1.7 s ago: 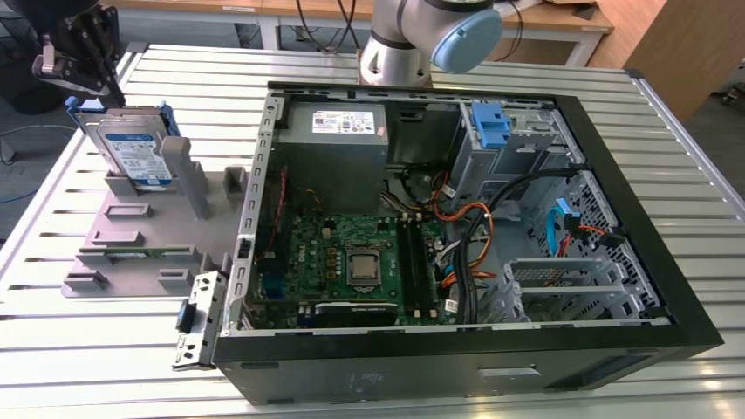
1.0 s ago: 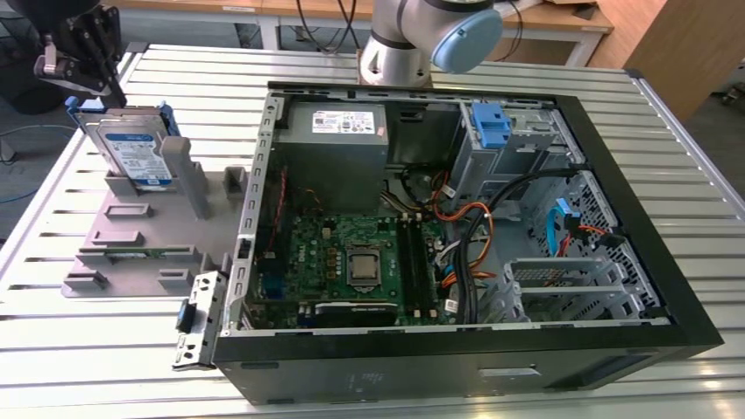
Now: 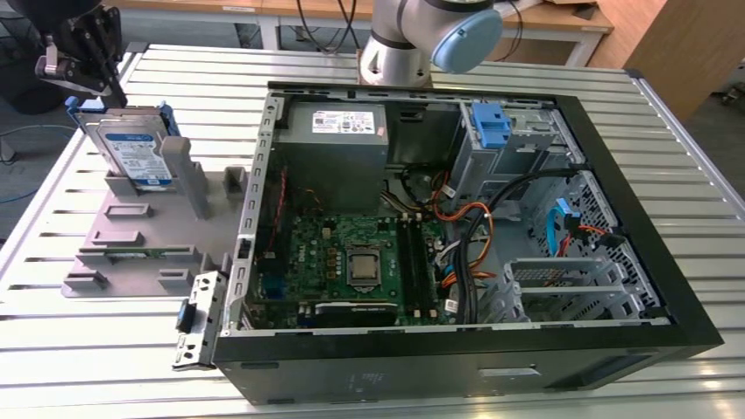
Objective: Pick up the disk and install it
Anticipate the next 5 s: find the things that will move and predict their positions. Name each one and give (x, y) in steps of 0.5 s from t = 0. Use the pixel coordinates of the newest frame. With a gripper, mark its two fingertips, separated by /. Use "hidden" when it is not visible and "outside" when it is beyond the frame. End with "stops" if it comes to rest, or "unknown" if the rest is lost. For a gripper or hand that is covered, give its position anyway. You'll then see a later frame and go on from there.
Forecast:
gripper: (108, 131)/(108, 131) (109, 129)/(108, 133) (112, 124)/(105, 139) (114, 117)/(101, 143) (115, 113)/(99, 146) (115, 114)/(99, 146) (115, 114)/(99, 146) (115, 114)/(100, 147) (118, 119)/(102, 152) (121, 126)/(106, 158) (123, 133)/(108, 165)

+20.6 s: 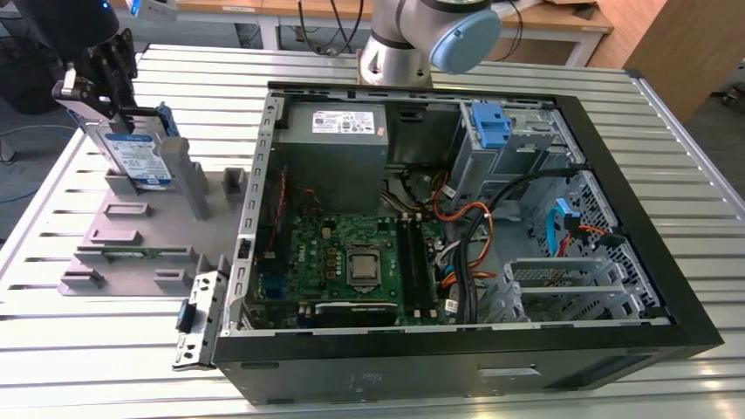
hard disk in blue caddy: (130, 147) (130, 145) (129, 143) (128, 141) (127, 139) (126, 136) (125, 134) (123, 132) (122, 129) (121, 125) (118, 121)
gripper: (124, 142)/(118, 156) (124, 141)/(118, 156) (122, 138)/(115, 152) (117, 130)/(110, 144) (115, 128)/(109, 143) (115, 128)/(108, 142) (115, 127)/(108, 142) (114, 127)/(107, 141) (113, 124)/(106, 138) (110, 120)/(103, 135) (107, 115)/(100, 130)

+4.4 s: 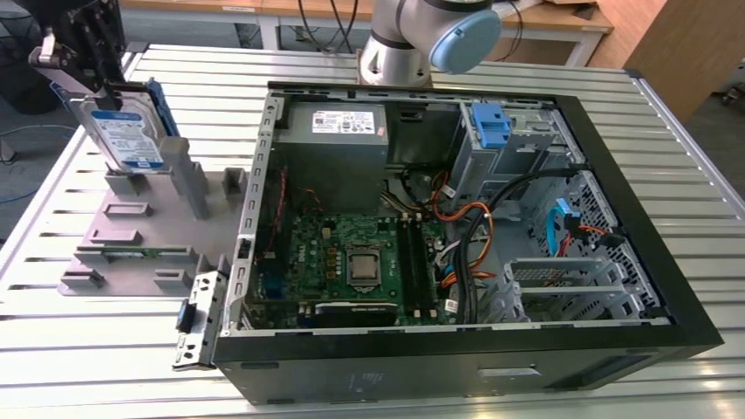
hard disk in blue caddy: (121, 126) (119, 122) (116, 117) (114, 113) (113, 112) (113, 111) (112, 110) (109, 103) (105, 96) stops
gripper: (111, 121)/(104, 135) (108, 116)/(100, 131) (104, 111)/(97, 126) (101, 107)/(94, 121) (100, 104)/(92, 119) (99, 103)/(91, 118) (99, 103)/(91, 118) (96, 98)/(88, 113) (90, 90)/(82, 104) (86, 83)/(77, 98) (86, 83)/(77, 98)

